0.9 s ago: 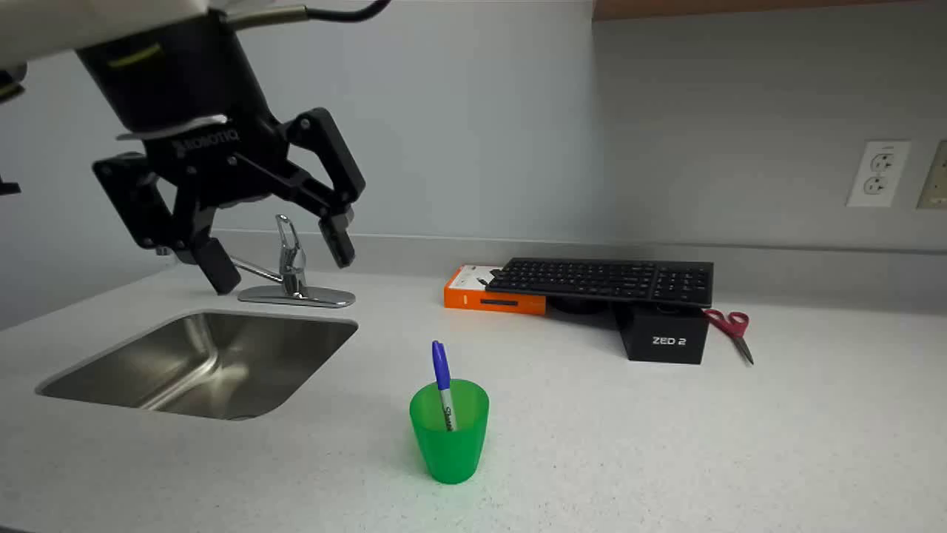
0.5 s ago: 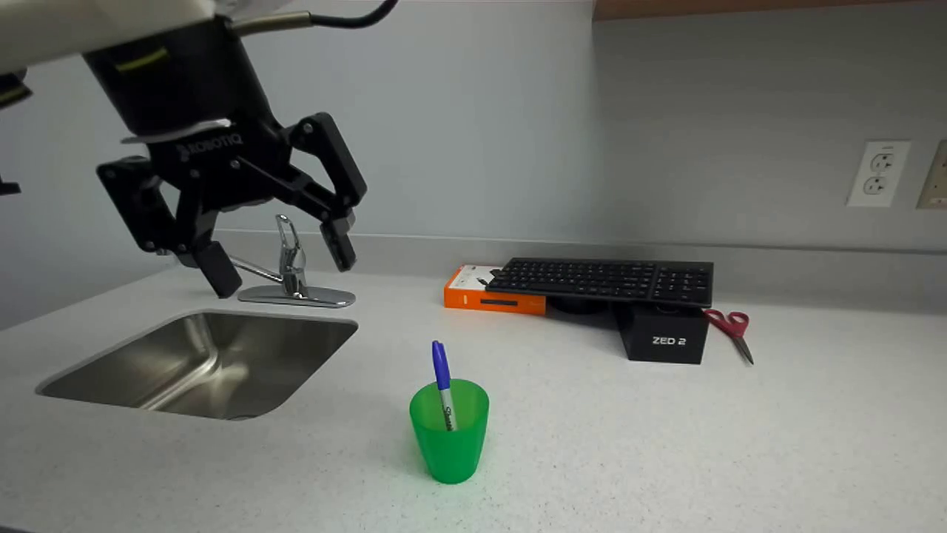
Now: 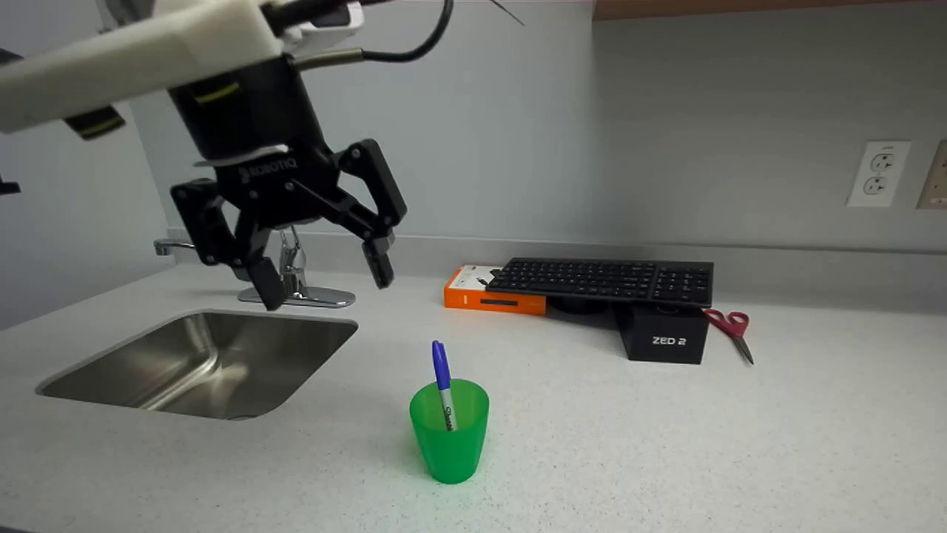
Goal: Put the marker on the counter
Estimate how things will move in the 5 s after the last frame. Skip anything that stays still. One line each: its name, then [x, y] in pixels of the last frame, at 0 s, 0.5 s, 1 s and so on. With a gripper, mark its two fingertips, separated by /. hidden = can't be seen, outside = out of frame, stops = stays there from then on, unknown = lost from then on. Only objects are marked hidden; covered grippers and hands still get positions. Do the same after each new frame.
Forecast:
blue-capped Sharpie marker: [447, 403] [447, 403] [447, 403] [447, 403] [452, 401] [456, 399] [444, 397] [407, 393] [370, 389] [382, 395] [418, 410]
black robot gripper: [277, 306]/[385, 286] [357, 355]/[453, 341] [376, 357]/[462, 348] [391, 355]/[468, 351] [413, 357]/[466, 353] [435, 358]/[464, 354] [434, 357]/[449, 354] [398, 353]/[413, 351] [362, 349]/[377, 347] [358, 350]/[383, 347] [350, 342]/[403, 339]

